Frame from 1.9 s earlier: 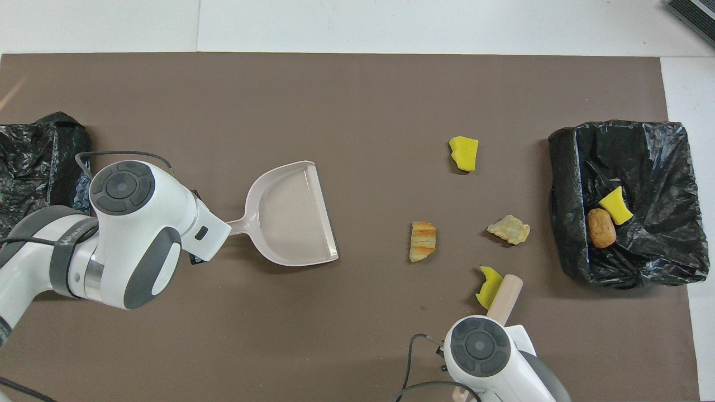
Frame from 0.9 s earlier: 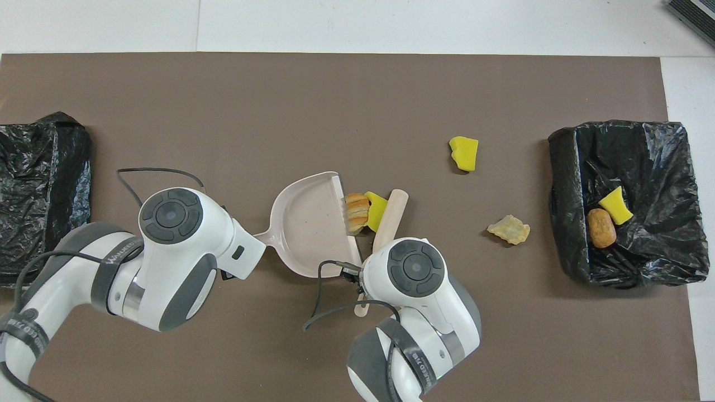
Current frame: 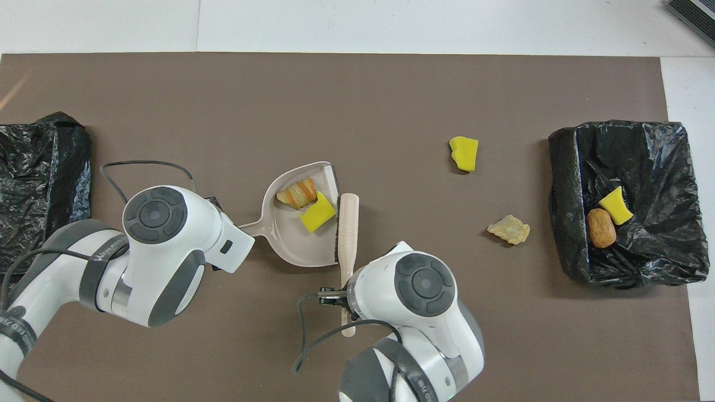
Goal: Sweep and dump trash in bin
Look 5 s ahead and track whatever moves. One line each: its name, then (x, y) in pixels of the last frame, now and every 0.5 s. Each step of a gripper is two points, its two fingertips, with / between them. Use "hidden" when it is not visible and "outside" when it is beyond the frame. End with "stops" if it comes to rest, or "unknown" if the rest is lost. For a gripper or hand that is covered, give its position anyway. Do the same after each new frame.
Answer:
beige dustpan: (292, 217) (284, 207) (287, 189) (289, 188) (294, 191) (299, 194) (314, 205) (324, 211) (326, 212) (332, 213) (339, 218)
beige hand brush: (349, 259) (405, 233) (479, 213) (526, 252) (529, 285) (492, 272) (431, 260) (397, 243) (438, 187) (486, 145) (508, 152)
orange striped bread piece: (297, 193) (284, 183) (285, 165) (285, 164) (290, 168) (295, 172) (312, 182) (322, 188) (323, 188) (327, 190) (334, 195)
yellow sponge piece: (317, 212) (306, 203) (307, 185) (308, 184) (313, 187) (319, 191) (335, 202) (346, 208) (347, 209) (351, 209) (359, 214)
pale crumbly food piece: (509, 230) (509, 230) hidden (509, 230) (509, 230) (475, 219) (420, 211) (412, 210) stops
robot's left gripper: (226, 242)/(224, 228) (215, 235)/(212, 221) (217, 218)/(213, 204) (219, 217)/(215, 204) (225, 221)/(221, 208) (230, 227)/(226, 213) (252, 238)/(248, 225) (260, 241)/(256, 228) (260, 241)/(256, 228) (268, 247)/(263, 234) (274, 251)/(269, 238)
robot's right gripper: (352, 298)/(340, 298) (413, 273)/(401, 273) (489, 246)/(477, 246) (520, 290)/(506, 287) (531, 330)/(517, 326) (499, 310)/(486, 308) (429, 295)/(417, 294) (388, 297)/(376, 298) (460, 240)/(448, 244) (500, 163)/(489, 168) (529, 174)/(519, 180)

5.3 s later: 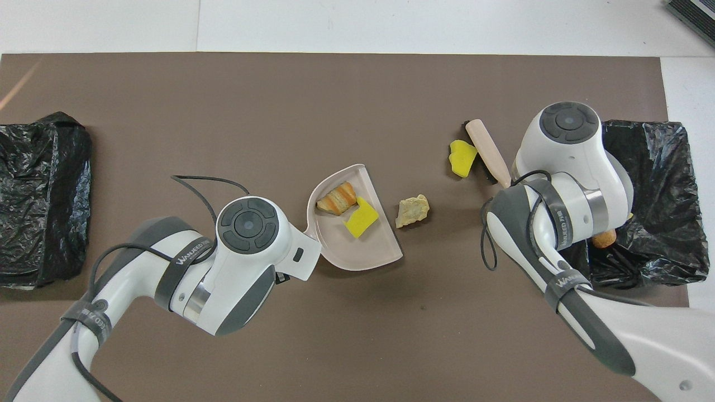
beige dustpan: (342, 221) (343, 223) (343, 223) (336, 218) (315, 202) (268, 175) (179, 166) (81, 177) (15, 209) (1, 208) hidden
beige hand brush: (503, 175) (456, 213) (393, 263) (410, 248) (437, 232) (426, 230) (369, 269) (318, 315) (320, 336) (328, 340) (333, 339)
orange striped bread piece: (337, 199) (338, 201) (338, 200) (332, 194) (313, 178) (267, 149) (185, 138) (95, 147) (34, 178) hidden (2, 174)
yellow sponge piece: (362, 218) (363, 220) (334, 225) (324, 220) (304, 205) (258, 176) (170, 166) (74, 173) (9, 200) hidden hidden
yellow sponge piece: (463, 157) (413, 184) (357, 226) (345, 221) (324, 204) (279, 176) (193, 169) (96, 181) (27, 212) hidden (11, 207)
pale crumbly food piece: (412, 210) (412, 211) (360, 252) (350, 247) (329, 231) (282, 206) (194, 200) (95, 213) (20, 242) hidden (2, 232)
robot's left gripper: (277, 256)/(272, 243) (279, 259)/(274, 245) (279, 259)/(274, 245) (274, 254)/(270, 241) (249, 236)/(245, 222) (192, 208)/(189, 194) (96, 188)/(93, 171) outside outside outside outside
robot's right gripper: (525, 200)/(514, 205) (477, 243)/(466, 247) (410, 301)/(398, 304) (427, 284)/(415, 286) (451, 274)/(438, 275) (447, 273)/(433, 274) (363, 321)/(349, 322) (325, 362)/(312, 362) (330, 388)/(318, 388) (336, 389)/(323, 389) (334, 361)/(310, 360)

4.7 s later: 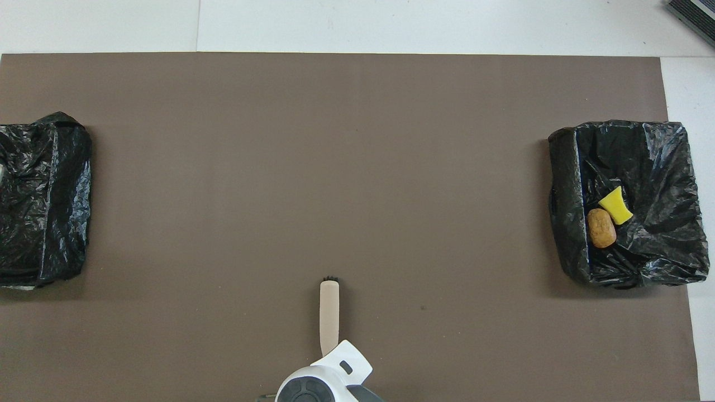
beige dustpan: hidden hidden hidden hidden (36, 162) (109, 131) (189, 117) (266, 115) (323, 131) (332, 138) (336, 142)
robot's left gripper: outside outside outside outside outside (25, 187)/(13, 173) (146, 187)/(131, 179) (255, 180)/(241, 177) (323, 194)/(309, 193) (331, 199)/(305, 199) (278, 163)/(234, 166)
robot's right gripper: (337, 385)/(321, 385) (342, 347)/(308, 343) (405, 310)/(355, 296) (550, 244)/(496, 230) (621, 197)/(559, 188) (647, 174)/(580, 166) (674, 180)/(610, 172) (667, 199)/(602, 192) (659, 201)/(595, 196) (651, 204)/(587, 199) (651, 204)/(587, 199)

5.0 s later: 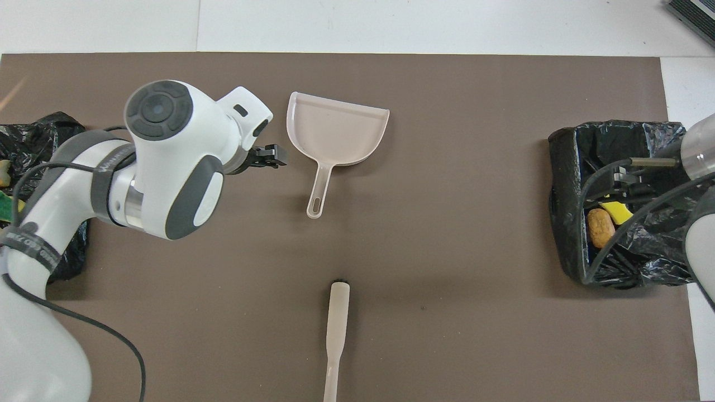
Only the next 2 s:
robot's left gripper: (270, 160)/(226, 163) (171, 144)/(121, 145) (103, 170)/(47, 167) (95, 189)/(37, 186) (86, 192)/(25, 188)

